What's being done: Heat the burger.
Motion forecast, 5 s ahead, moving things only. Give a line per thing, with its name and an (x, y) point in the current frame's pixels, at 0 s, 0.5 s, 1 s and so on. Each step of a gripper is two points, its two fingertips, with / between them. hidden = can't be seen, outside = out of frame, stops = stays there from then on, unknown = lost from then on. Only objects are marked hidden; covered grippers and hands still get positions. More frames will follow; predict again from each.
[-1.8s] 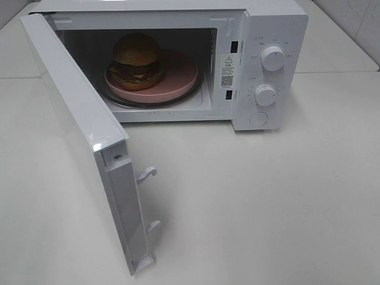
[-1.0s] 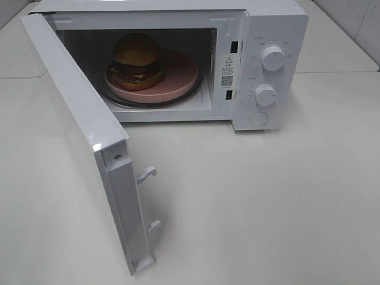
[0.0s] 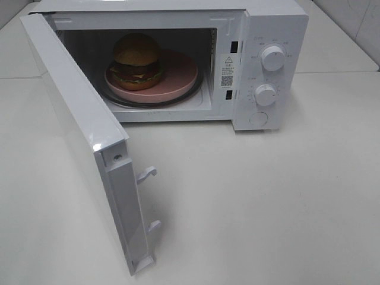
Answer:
white microwave door: (83, 134) (83, 134) (83, 134) (83, 134) (83, 134) (83, 134) (83, 134) (84, 134) (108, 118) (136, 95) (141, 85)
left gripper: outside outside outside outside outside outside outside (25, 117)/(20, 94) (67, 109)/(64, 86) (96, 98)/(92, 76) (124, 90)/(117, 68)

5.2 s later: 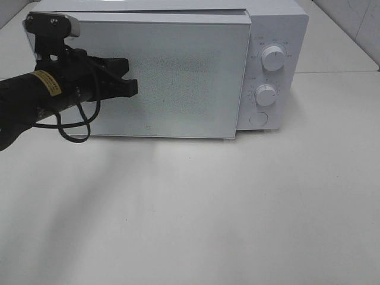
left gripper: (137, 87)/(128, 66) (184, 87)/(172, 64) (214, 87)/(201, 64) (237, 85)/(223, 62) (251, 80)/(233, 59) (262, 90)/(243, 69) (235, 122)/(236, 95) (174, 134)/(148, 109) (107, 140)/(41, 119) (15, 136)/(0, 116) outside

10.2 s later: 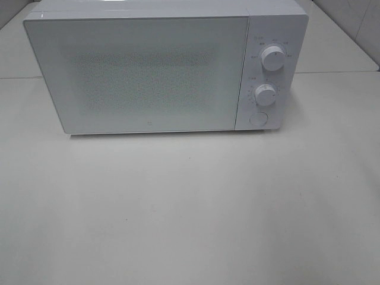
right gripper: outside (366, 45)/(379, 48) (350, 57)/(375, 60) (325, 76)/(366, 80) (300, 93)/(354, 99) (274, 104)/(327, 108) (259, 101)/(309, 105) (249, 95)/(296, 98) (245, 89)/(290, 92) (243, 92)/(286, 94) (240, 96)/(283, 97)

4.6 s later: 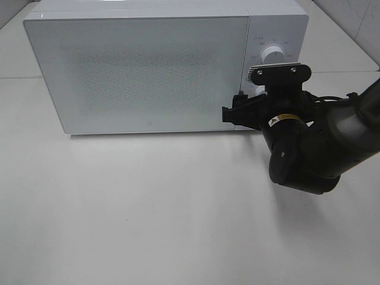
right gripper: (240, 96)/(283, 97) (240, 96)/(283, 97) (254, 93)/(275, 95) (255, 90)/(275, 97) (259, 87)/(271, 102) (263, 86)/(266, 104) (265, 85)/(263, 105) (265, 85)/(263, 105) (258, 83)/(257, 108) (237, 68)/(242, 115) (232, 62)/(249, 111)

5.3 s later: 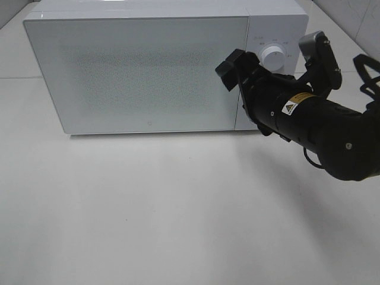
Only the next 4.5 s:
right gripper: (221, 71)/(251, 110) (216, 107)/(235, 104) (252, 138)/(277, 127) outside outside outside outside outside outside outside

